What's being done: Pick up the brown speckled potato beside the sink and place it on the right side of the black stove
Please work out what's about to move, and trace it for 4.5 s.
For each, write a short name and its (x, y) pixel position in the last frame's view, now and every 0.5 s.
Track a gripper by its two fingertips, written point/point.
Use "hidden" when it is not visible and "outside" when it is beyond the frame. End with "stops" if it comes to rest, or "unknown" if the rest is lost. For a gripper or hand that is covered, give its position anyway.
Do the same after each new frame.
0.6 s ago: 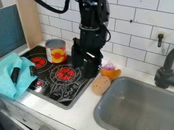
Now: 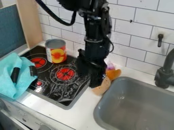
brown speckled potato: (101, 85) (101, 85) (101, 85) (97, 80) (91, 70) (85, 65) (81, 65) (79, 67) stops
black robot gripper: (82, 76)/(94, 87) (87, 80)/(99, 89) (92, 83)/(104, 91) (91, 79)/(102, 86) (86, 69)/(96, 76) (80, 64)/(90, 70) (76, 64)/(85, 70) (73, 66)/(83, 72) (69, 66)/(83, 74) (62, 62)/(77, 69)

